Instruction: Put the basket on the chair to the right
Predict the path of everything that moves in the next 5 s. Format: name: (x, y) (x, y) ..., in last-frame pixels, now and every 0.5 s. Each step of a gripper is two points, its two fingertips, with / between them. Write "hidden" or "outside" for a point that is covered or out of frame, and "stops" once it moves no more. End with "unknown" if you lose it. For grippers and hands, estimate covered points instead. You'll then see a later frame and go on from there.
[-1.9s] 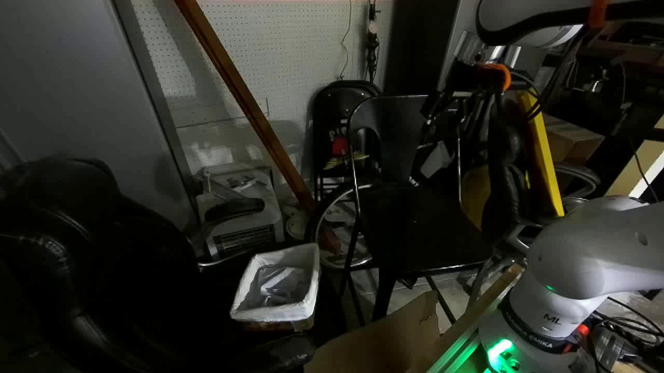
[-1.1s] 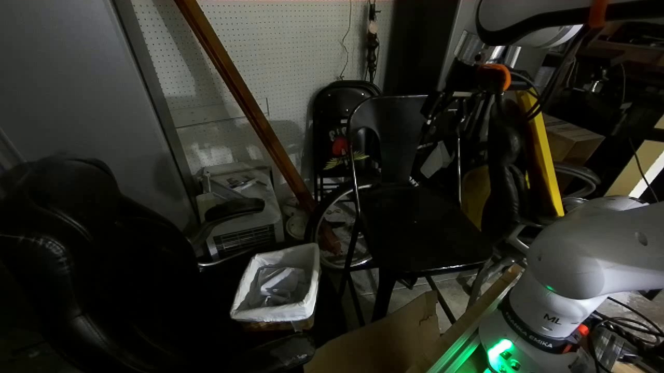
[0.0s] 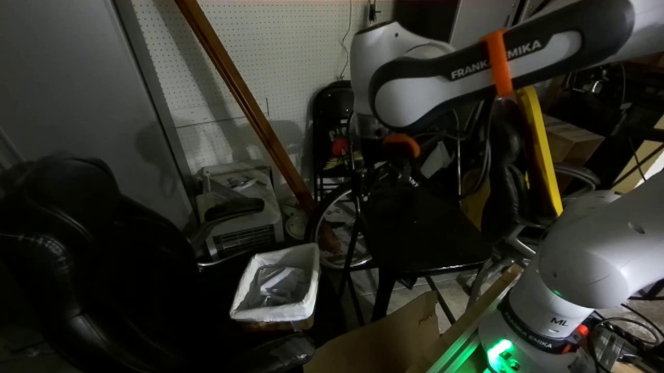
gripper: (394, 186)/(369, 203) (373, 216)/(344, 230) (329, 227)/(299, 233) (327, 244)/(300, 248) (326, 251)/(300, 257) (327, 252)/(302, 257) (327, 259)/(303, 263) (325, 264)/(302, 266) (331, 260)/(309, 260) (329, 267)/(316, 267) (318, 266)/(315, 265)

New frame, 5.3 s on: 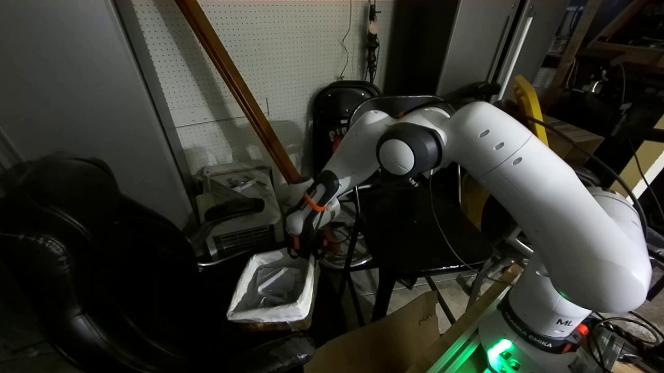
wicker basket with white liner: (273, 289) (269, 271) (271, 253) (291, 239) (321, 226) (350, 212) (375, 203) (390, 201) (405, 206) stops
gripper: (316, 265)/(313, 265) (311, 246)/(307, 246) (315, 229)/(312, 229) (342, 214)/(339, 213) (380, 202)/(376, 200) (407, 193)/(403, 192) (425, 190)/(422, 188) (436, 190)/(432, 188) (454, 196)/(450, 194) stops

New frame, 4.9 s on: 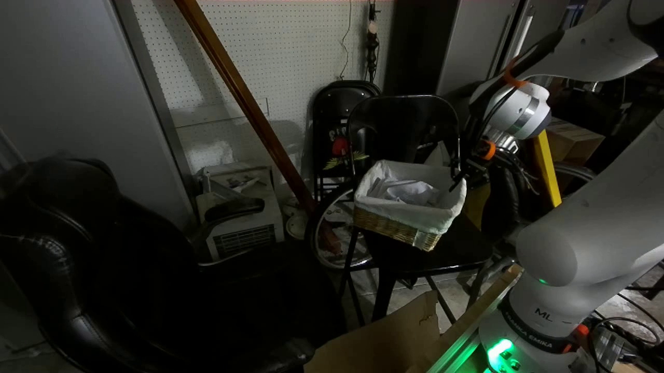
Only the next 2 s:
gripper: (456, 194)/(453, 192) (457, 194)/(448, 189) (466, 189)/(444, 180) (470, 171)/(442, 166) (451, 151)/(422, 151)

